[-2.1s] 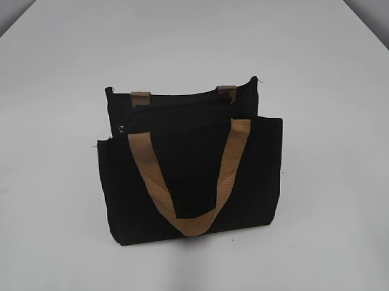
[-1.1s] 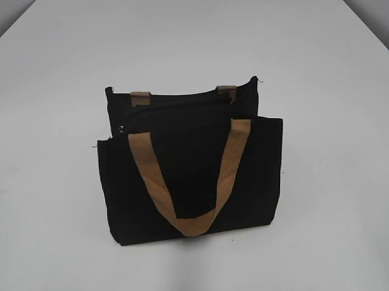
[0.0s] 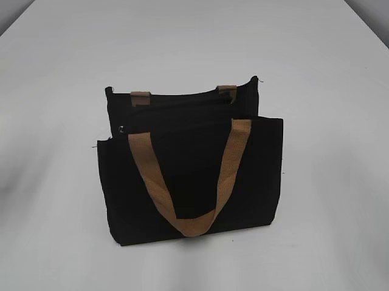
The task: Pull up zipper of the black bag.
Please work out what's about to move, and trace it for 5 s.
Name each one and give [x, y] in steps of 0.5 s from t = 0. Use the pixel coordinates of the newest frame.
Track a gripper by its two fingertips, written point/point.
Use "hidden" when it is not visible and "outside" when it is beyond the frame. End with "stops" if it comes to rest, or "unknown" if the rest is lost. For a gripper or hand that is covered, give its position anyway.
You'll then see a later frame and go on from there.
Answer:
metal zipper pull: [117, 134] [117, 134] [117, 134] [117, 134] [117, 133] [109, 133] [93, 117] [89, 114] [86, 118] [85, 123] [84, 121]
robot's left gripper: outside [24, 81]/[44, 78] [74, 139]/[90, 143] [104, 150]/[118, 157] [123, 150]/[133, 158] [119, 156]/[120, 156] [101, 133]/[102, 133] [96, 134]/[97, 135] stops
robot's right gripper: outside [333, 100]/[358, 86] [258, 95]/[279, 78] [250, 99]/[271, 83] [249, 97]/[270, 80] [232, 92]/[251, 74] [164, 138]/[176, 113] [100, 109]/[111, 86] [85, 110]/[90, 93] [79, 124]/[83, 108] [79, 118]/[80, 113]

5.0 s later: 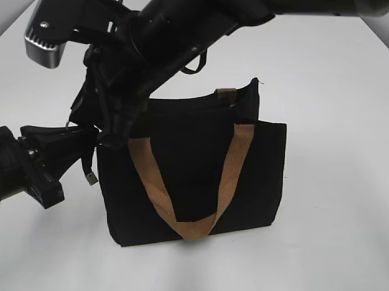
metal zipper pull: [84, 121] [85, 120] [88, 125] [89, 130] [90, 133] [91, 134] [92, 135] [93, 127] [113, 109] [126, 105] [128, 108]
robot's left gripper: [96, 133]/[97, 133] [96, 132]/[97, 133] [91, 152]/[92, 152] [100, 135]/[101, 135] [100, 138]/[101, 139] [100, 144]/[100, 145] [94, 145]/[99, 149] [92, 149]/[96, 152] [89, 147]/[89, 147] [79, 148]/[79, 148] [79, 134]/[99, 145]
robot's right gripper: [79, 118]/[80, 113] [81, 110]/[81, 109] [82, 94]/[82, 94] [75, 114]/[76, 104] [76, 128]/[78, 108] [79, 129]/[80, 127] [80, 127]/[80, 127] [80, 121]/[80, 121] [109, 86]/[109, 86] [135, 95]/[135, 95] [135, 96]/[135, 96]

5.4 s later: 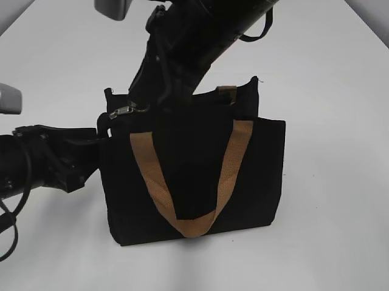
metal zipper pull: [129, 110] [129, 111] [151, 109] [218, 101] [242, 103] [238, 109] stops
robot's left gripper: [98, 134]/[117, 146] [102, 144]/[103, 144] [78, 138]/[78, 138] [75, 140]/[76, 141] [76, 138]/[76, 138] [35, 115]/[57, 116] [39, 147]/[40, 152] [21, 103]/[30, 109] outside outside outside
robot's right gripper: [136, 96]/[136, 96] [136, 97]/[136, 97] [162, 94]/[162, 94] [228, 93]/[228, 93] [275, 85]/[276, 84] [312, 89]/[346, 73] outside outside stops

